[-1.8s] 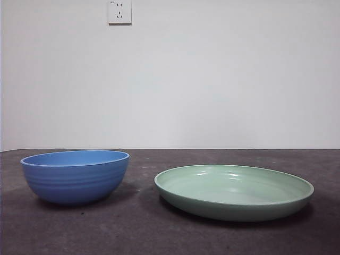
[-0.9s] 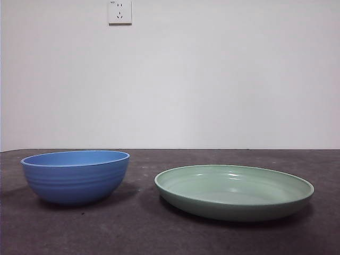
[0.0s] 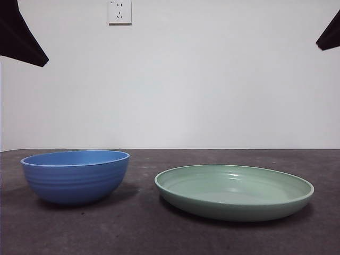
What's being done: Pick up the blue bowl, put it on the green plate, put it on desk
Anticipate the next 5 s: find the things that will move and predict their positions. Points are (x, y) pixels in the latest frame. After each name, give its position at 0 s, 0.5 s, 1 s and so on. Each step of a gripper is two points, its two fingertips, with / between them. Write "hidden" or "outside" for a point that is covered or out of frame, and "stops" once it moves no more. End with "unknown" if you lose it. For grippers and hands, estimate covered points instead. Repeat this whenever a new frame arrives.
blue bowl: (75, 177) (75, 177) (75, 177) (75, 177) (75, 177) (75, 177) (76, 169) (112, 115) (190, 140) (231, 165) (233, 174)
left gripper: (47, 60)/(44, 65) (61, 47)/(32, 79) (66, 44)/(26, 88) (64, 85)/(15, 119) (66, 135)/(13, 159) (59, 166)/(23, 178) (43, 171)/(37, 172) (80, 114)/(76, 115) (154, 136)/(150, 137) (191, 159)/(187, 160) (207, 146)/(174, 153)
right gripper: (317, 44)/(321, 49) (301, 25)/(331, 68) (295, 17)/(333, 75) (293, 12)/(331, 73) (292, 8)/(329, 71) (292, 7)/(329, 71) (292, 7)/(329, 71) (293, 9)/(330, 72) (302, 29)/(337, 77) (307, 37)/(339, 80) (307, 37)/(339, 80)

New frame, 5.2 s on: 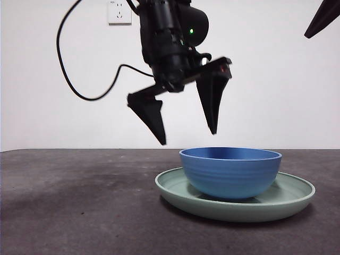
blue bowl: (231, 173) (231, 173) (231, 173) (231, 173) (231, 173) (231, 173) (231, 173) (236, 170) (173, 129) (157, 166) (155, 174)
green plate: (236, 193) (236, 193) (236, 193) (236, 193) (236, 193) (236, 193) (236, 193) (242, 192) (173, 147) (157, 185) (154, 194)
left gripper: (214, 133)/(164, 145) (205, 89)/(154, 107) outside outside outside outside outside outside outside outside outside
right gripper: (307, 37)/(339, 80) (310, 39)/(339, 80) (316, 43)/(339, 81) (323, 54)/(339, 88) (322, 96)/(339, 121) (298, 154)/(333, 171) (289, 185)/(314, 195) (290, 177)/(297, 180) (227, 141)/(233, 142) (209, 165)/(224, 168) (237, 115)/(276, 128)

